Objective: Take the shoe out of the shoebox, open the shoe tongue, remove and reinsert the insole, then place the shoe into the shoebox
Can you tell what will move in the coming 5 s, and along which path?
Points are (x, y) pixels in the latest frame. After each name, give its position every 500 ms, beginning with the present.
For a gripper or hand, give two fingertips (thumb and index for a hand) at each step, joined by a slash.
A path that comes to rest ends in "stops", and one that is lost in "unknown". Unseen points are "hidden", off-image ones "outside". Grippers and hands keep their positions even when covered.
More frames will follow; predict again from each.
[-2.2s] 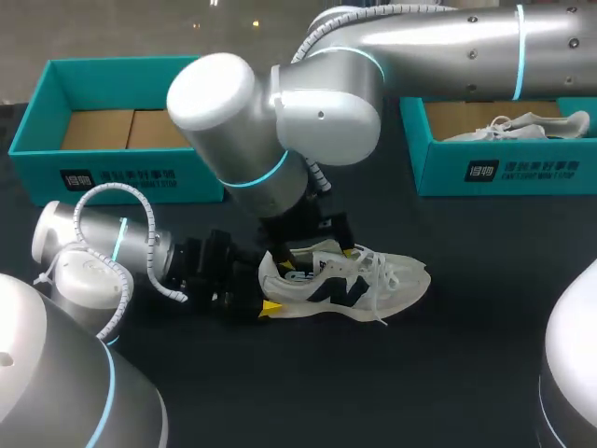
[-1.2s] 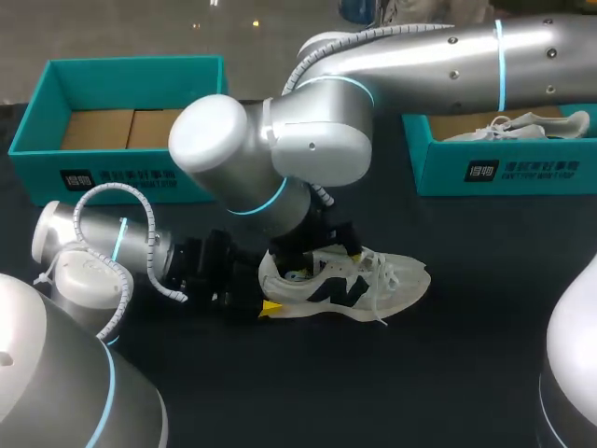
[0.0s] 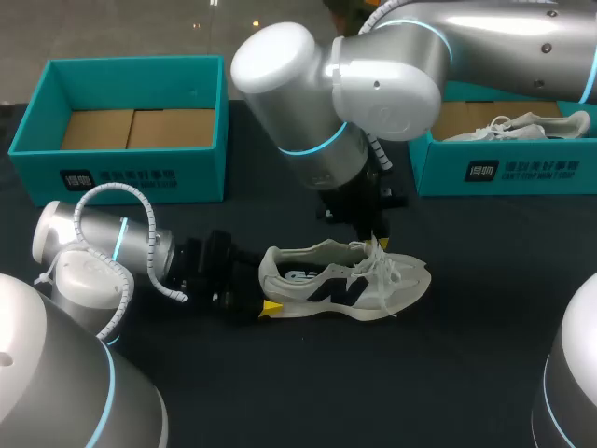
robot's right gripper: (380, 246)/(381, 246) (389, 238)/(401, 239) (365, 240)/(390, 240) (370, 249)/(380, 249) (398, 250)/(400, 250) (395, 244)/(417, 248) (363, 234)/(416, 238) (319, 227)/(373, 210) (311, 240)/(351, 203) (316, 245)/(343, 202) (319, 258)/(324, 214)

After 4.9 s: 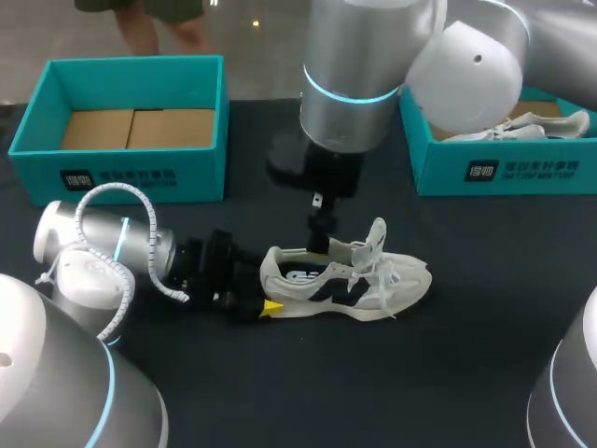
robot's right gripper: (316, 254)/(326, 209) (322, 257)/(320, 217) (320, 255)/(318, 218) (320, 256)/(320, 250) (326, 257)/(326, 257) (330, 252)/(330, 252) (320, 266)/(320, 266) (323, 272)/(323, 272) (326, 276)/(328, 264) (320, 285)/(322, 272) (317, 293)/(317, 287)

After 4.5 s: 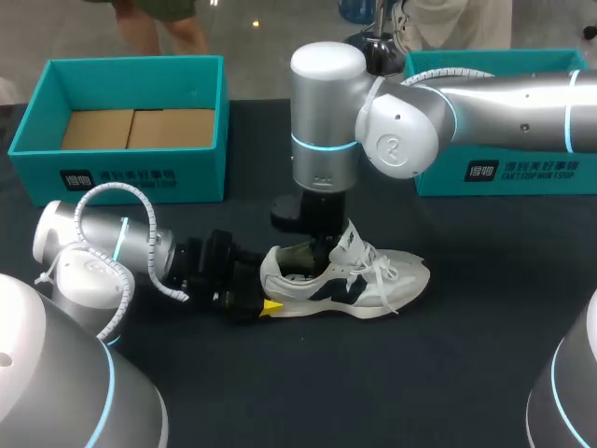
black insole: (341, 283) (340, 287) (340, 291) (340, 287) (340, 276) (332, 265) (322, 257) (315, 256) stops
human hand: outside outside outside (19, 88)/(11, 103) outside outside (90, 79)/(102, 119) (81, 88)/(87, 135) outside outside outside
robot's right gripper: (320, 285)/(322, 272) (317, 293)/(317, 287) (316, 290)/(317, 290) (319, 277)/(319, 277) (332, 260)/(332, 260) (326, 239)/(326, 239) (310, 235)/(310, 235) (304, 240)/(305, 233) (319, 247)/(318, 223) (312, 249)/(311, 232) (299, 251)/(297, 234)

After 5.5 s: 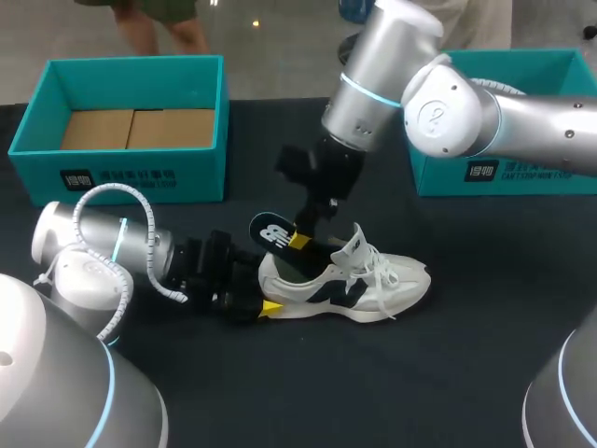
black insole: (316, 257) (306, 243) (298, 175) (295, 148) (296, 149) (291, 138) (287, 121) (295, 110) (297, 107) (294, 95) (295, 67)
robot's right gripper: (294, 247)/(293, 246) (289, 230)/(288, 228) (278, 160)/(278, 159) (275, 132)/(275, 131) (275, 132)/(275, 131) (269, 115)/(269, 114) (275, 89)/(275, 88) (284, 75)/(284, 75) (286, 74)/(286, 73) (286, 58)/(287, 58) (294, 28)/(294, 29)

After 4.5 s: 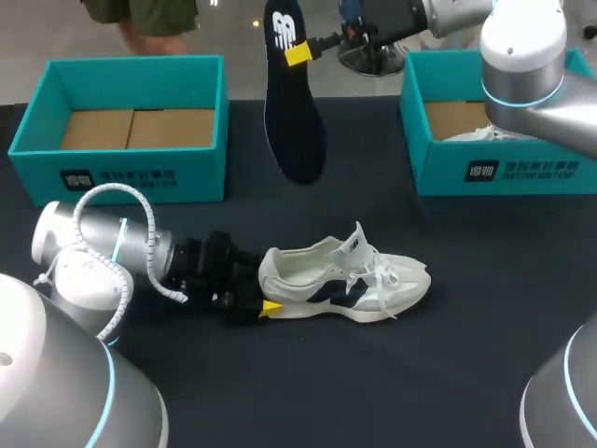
black insole: (294, 95) (295, 67) (295, 45) (291, 43) (289, 39) stops
robot's left gripper: (280, 275)/(279, 308) (280, 275)/(279, 308) (280, 275)/(279, 308) (280, 275)/(279, 308) (280, 275)/(279, 308) (280, 275)/(279, 308) (279, 274)/(278, 307) (275, 272)/(276, 309) (272, 271)/(273, 308) (263, 268)/(263, 306) (242, 268)/(236, 308)
robot's right gripper: (286, 58)/(287, 58) (294, 28)/(294, 29) outside outside outside stops

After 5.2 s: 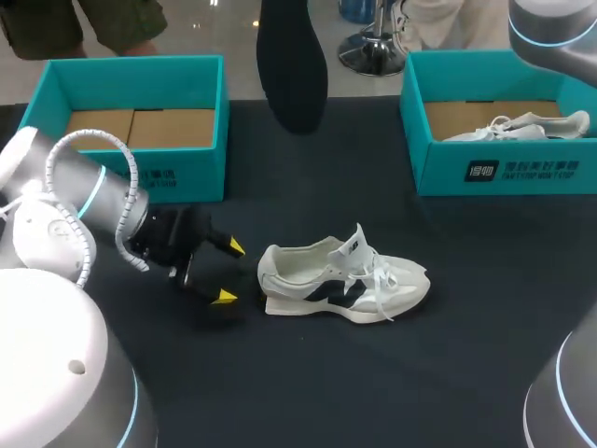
black insole: (291, 37) (291, 37) (291, 37) (291, 37) (291, 37) (295, 34) (301, 25) (303, 21) (304, 20) (306, 17) (320, 7)
robot's left gripper: (240, 259)/(233, 299) (242, 255)/(235, 297) (242, 248)/(237, 288) (248, 235)/(243, 275) (239, 241)/(231, 283) (237, 241)/(228, 282) (237, 241)/(228, 282) (237, 241)/(228, 282) (247, 230)/(238, 271) (270, 226)/(264, 265) (294, 230)/(288, 267)

